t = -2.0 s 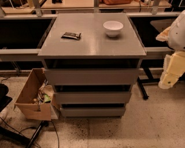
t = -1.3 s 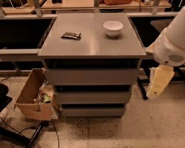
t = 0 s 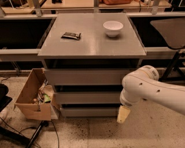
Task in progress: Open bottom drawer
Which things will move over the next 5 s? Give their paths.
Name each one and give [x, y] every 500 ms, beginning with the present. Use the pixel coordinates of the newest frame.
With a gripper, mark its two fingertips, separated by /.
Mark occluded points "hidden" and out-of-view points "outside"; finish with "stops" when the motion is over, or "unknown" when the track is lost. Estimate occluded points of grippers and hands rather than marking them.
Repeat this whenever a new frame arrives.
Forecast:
robot gripper with yellow fingers: [120, 122]/[118, 97] [120, 124]/[119, 100] [121, 126]/[119, 104] [120, 128]/[119, 106] [118, 128]/[117, 107] [117, 128]/[116, 107] [116, 128]/[115, 107] [115, 127]/[114, 107] [115, 126]/[114, 106] [113, 125]/[113, 108] [113, 120]/[113, 110]

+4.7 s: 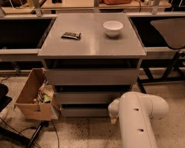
grey cabinet drawer: [93, 111] [93, 112] [93, 113] [93, 115] [93, 115] [93, 115] [93, 115] [93, 115] [93, 115] [93, 116] [93, 119]
robot gripper with yellow fingers: [113, 123]/[113, 109] [113, 119]/[113, 110] [113, 118]/[113, 113] [113, 119]/[113, 116] [113, 119]/[113, 116] [113, 119]/[113, 116] [114, 123]/[114, 114] [114, 127]/[114, 112] [116, 131]/[115, 113] [117, 135]/[116, 118] [115, 135]/[115, 126]

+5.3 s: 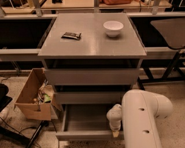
grey cabinet drawer: [93, 123] [93, 123] [93, 123] [93, 124] [93, 125] [93, 125] [93, 126] [93, 127] [93, 128] [93, 128] [93, 129]
robot gripper with yellow fingers: [115, 137]/[115, 132] [115, 135]/[115, 131] [115, 137]/[115, 133] [116, 139]/[115, 134] [116, 140]/[116, 135] [116, 141]/[116, 137] [117, 143]/[116, 138] [117, 145]/[117, 140] [117, 146]/[117, 142] [117, 147]/[117, 143] [118, 147]/[118, 145]

